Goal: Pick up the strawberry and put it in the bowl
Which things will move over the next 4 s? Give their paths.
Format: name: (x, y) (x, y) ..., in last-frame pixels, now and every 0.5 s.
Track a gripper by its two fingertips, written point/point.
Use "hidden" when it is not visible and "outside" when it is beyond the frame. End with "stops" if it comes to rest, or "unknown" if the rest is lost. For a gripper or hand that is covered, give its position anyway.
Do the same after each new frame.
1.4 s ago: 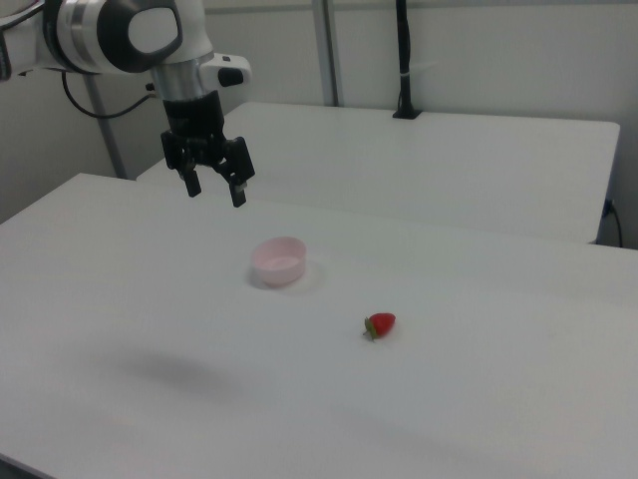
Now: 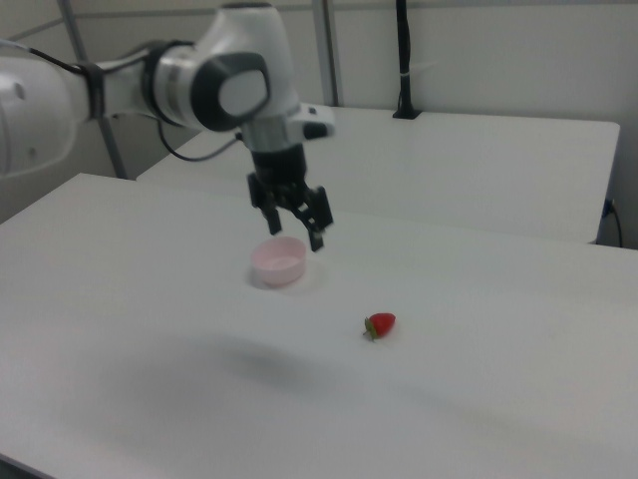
red strawberry: (380, 325) (380, 325) (380, 325) (379, 324) (362, 309) (326, 282) (290, 255) (281, 255) (276, 259)
gripper: (315, 248)/(277, 234) (373, 308)/(342, 287) (386, 326)/(360, 307) (385, 329)/(370, 319) (380, 295)/(365, 287) (316, 255)/(302, 249) (294, 256)/(280, 250) (291, 251)/(264, 240) (258, 215)/(226, 206)

